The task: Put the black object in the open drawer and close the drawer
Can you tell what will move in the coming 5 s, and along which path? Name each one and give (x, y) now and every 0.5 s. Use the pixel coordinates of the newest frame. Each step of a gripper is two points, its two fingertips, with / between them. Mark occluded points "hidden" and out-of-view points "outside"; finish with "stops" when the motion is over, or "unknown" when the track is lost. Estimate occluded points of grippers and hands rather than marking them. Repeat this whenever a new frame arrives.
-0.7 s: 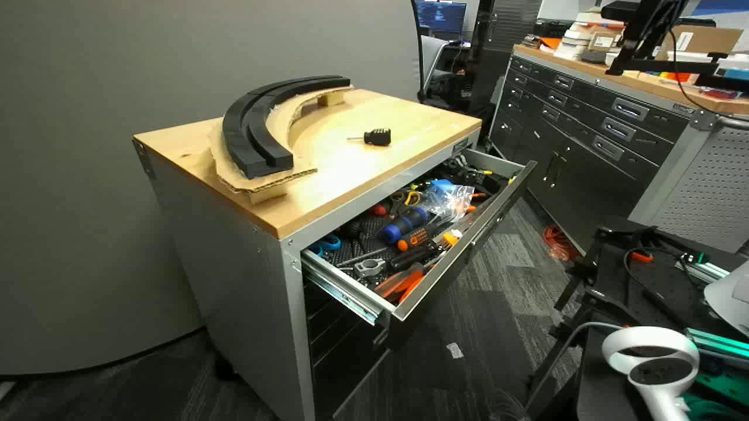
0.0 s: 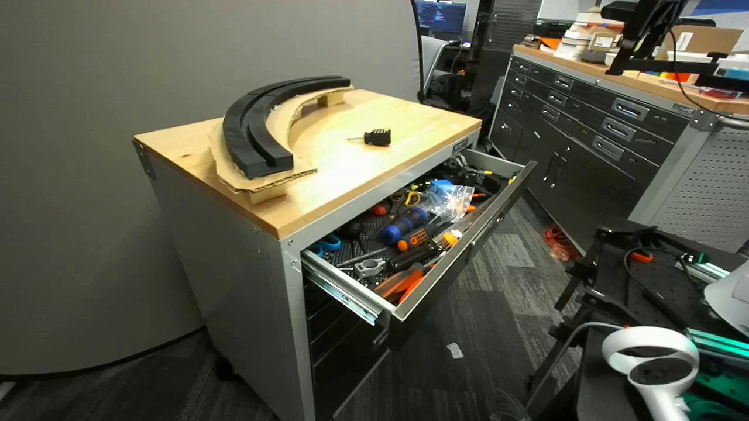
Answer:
black stubby screwdriver: (374, 138) (374, 138) (374, 138) (374, 138) (374, 138) (377, 138) (398, 142) (433, 158) (452, 188) (452, 220) (452, 220)
gripper: (640, 56)/(621, 62) (556, 86)/(539, 88) (464, 119)/(446, 126) (415, 135)/(394, 143) (396, 131)/(374, 140) (385, 138)/(375, 142) (409, 147)/(401, 151) (440, 159)/(434, 163) (475, 192)/(468, 198) (510, 193)/(500, 204) (525, 208)/(518, 220)

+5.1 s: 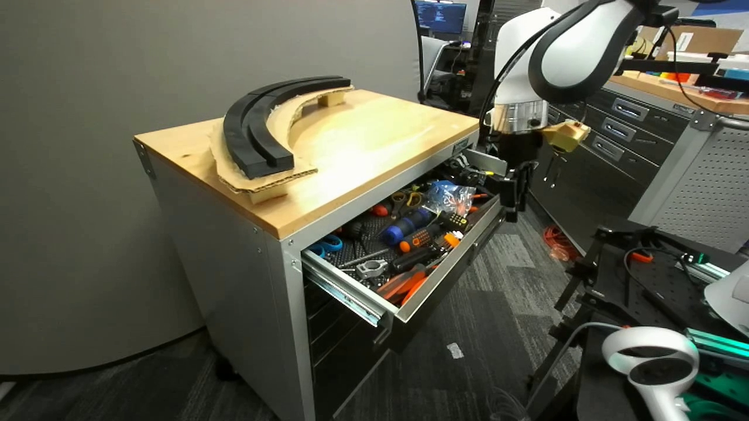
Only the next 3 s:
black stubby screwdriver: (452, 220) (429, 209) (408, 199) hidden hidden hidden hidden
black metal tool drawer: (419, 232) (405, 229) (391, 227) (386, 226) (380, 225) stops
gripper: (519, 211)/(512, 221) (481, 213)/(480, 214) (454, 201)/(453, 202) (441, 190)/(439, 190) (430, 186)/(428, 187) (426, 185)/(424, 185) (462, 187)/(450, 194)

